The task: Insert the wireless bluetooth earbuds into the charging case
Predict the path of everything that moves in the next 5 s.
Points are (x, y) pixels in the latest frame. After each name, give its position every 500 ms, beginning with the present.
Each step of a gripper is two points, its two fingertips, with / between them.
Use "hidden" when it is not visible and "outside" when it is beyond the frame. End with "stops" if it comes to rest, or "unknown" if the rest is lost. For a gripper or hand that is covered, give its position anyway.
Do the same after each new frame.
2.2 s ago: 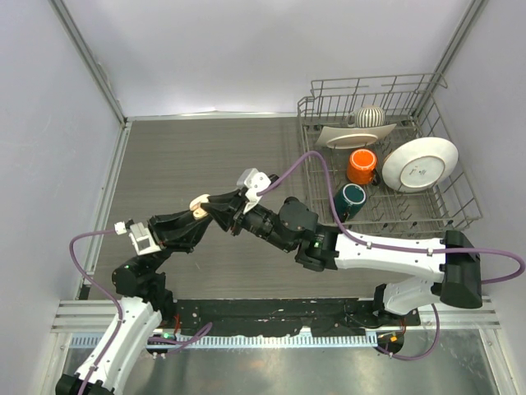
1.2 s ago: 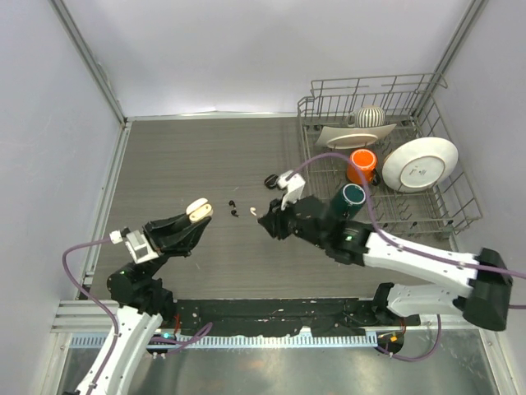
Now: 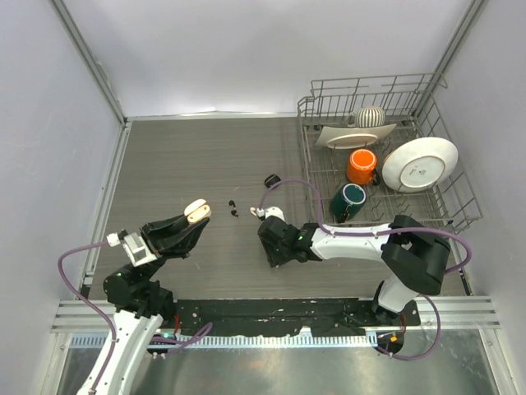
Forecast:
white earbud: hidden hidden hidden hidden (225, 183) hidden hidden hidden hidden hidden (202, 204)
robot's right gripper: (270, 260)/(279, 256) (272, 261)/(279, 257) (271, 260)/(277, 257) (270, 250)/(275, 247) (235, 184)/(240, 180) (203, 198)/(207, 192) (197, 200)/(201, 195) (197, 199)/(202, 193) (198, 201)/(202, 194) (199, 200)/(204, 193) (201, 204)/(204, 197)

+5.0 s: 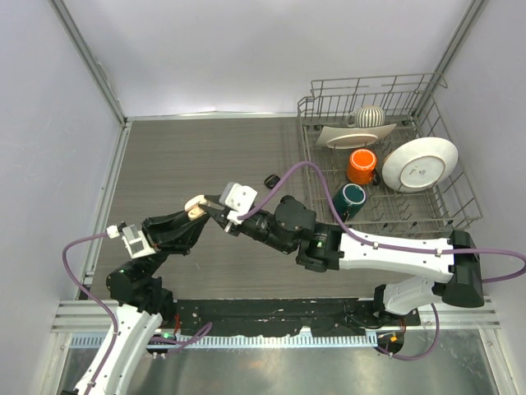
robot's right gripper: (201, 203)/(204, 196) (199, 212)/(207, 195) (203, 196)/(220, 171) (234, 153)/(250, 146) (251, 204)/(267, 201) (247, 207)/(260, 204) (249, 209)/(260, 206) (250, 209)/(258, 207) stops

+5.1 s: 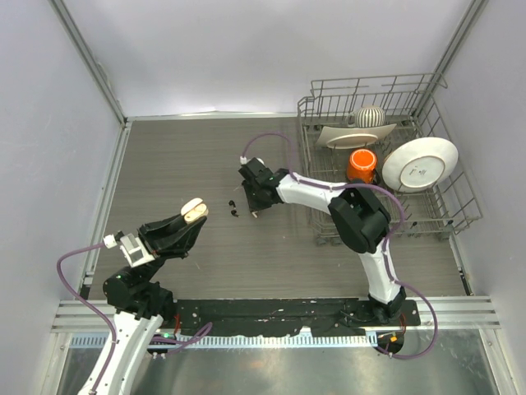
white earbud: (254, 214) (244, 200) (227, 197) (204, 209) hidden (188, 215) hidden (188, 214) stops
robot's right gripper: (252, 210)/(256, 209) (247, 176)/(252, 175) (233, 181)/(237, 177) (199, 201)/(204, 197) (188, 204)/(193, 199) (185, 205)/(189, 200) (184, 204)/(189, 200) (186, 201)/(191, 196) (188, 198)/(193, 194) stops

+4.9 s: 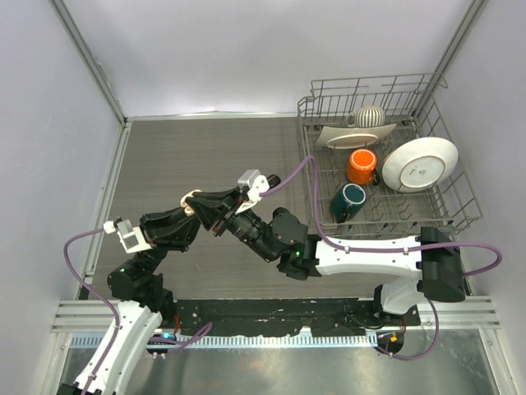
robot's right gripper: (188, 196)/(193, 191) (188, 197)/(193, 192) (191, 198)/(196, 194) (191, 199)/(196, 194) (190, 201)/(195, 197) (190, 204)/(195, 199) (192, 207)/(197, 202) (188, 213)/(198, 203) (188, 218)/(199, 204) (199, 208)/(210, 193) (223, 162)/(246, 152)

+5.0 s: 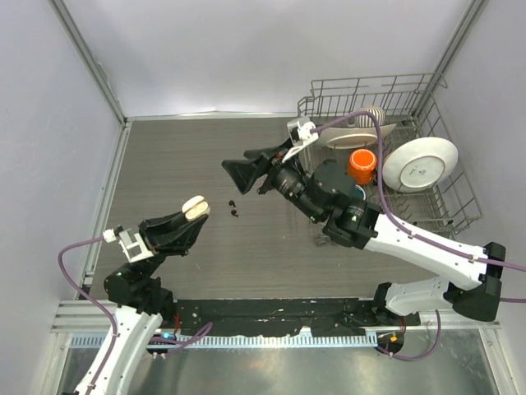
cream charging case: (196, 207) (204, 212) (204, 208) (202, 210) (206, 232) (209, 237) (213, 236) stops
robot's left gripper: (201, 206)/(205, 213) (209, 212)/(213, 218) (213, 211)/(217, 217) (207, 211)/(211, 210) (206, 233)/(209, 230) (205, 239)/(211, 233) (199, 238)/(208, 230) (183, 220)/(197, 210) (183, 224)/(197, 214) stops
robot's right gripper: (223, 163)/(244, 153) (205, 180)/(228, 169) (209, 200)/(228, 189) (238, 192)/(262, 185) (243, 195)/(267, 190) (240, 194)/(263, 190) (250, 180)/(273, 178) (260, 171)/(282, 176) (266, 171)/(285, 181) (266, 175)/(282, 186) (267, 174)/(282, 186)

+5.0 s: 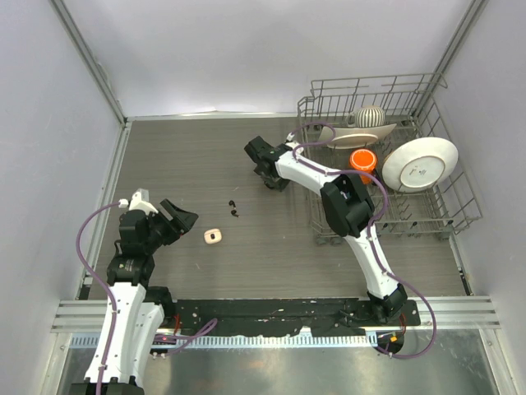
black charging case: (272, 181) (270, 181) (267, 195) (266, 205) (266, 207) (267, 208) (266, 208) (264, 207) stops
robot's left gripper: (181, 225)/(196, 215) (182, 226)/(196, 215) (181, 225)/(196, 214) (181, 225)/(196, 214) (181, 224)/(195, 214) (180, 217)/(195, 209) (175, 215)/(192, 206) (175, 218)/(192, 206) stops
robot's right gripper: (267, 174)/(282, 186) (270, 176)/(280, 184) (267, 190)/(277, 198) (265, 201)/(277, 210) (264, 201)/(278, 209) (266, 201)/(279, 209) (265, 201)/(279, 209) (264, 201)/(275, 208) (261, 199)/(275, 208) stops

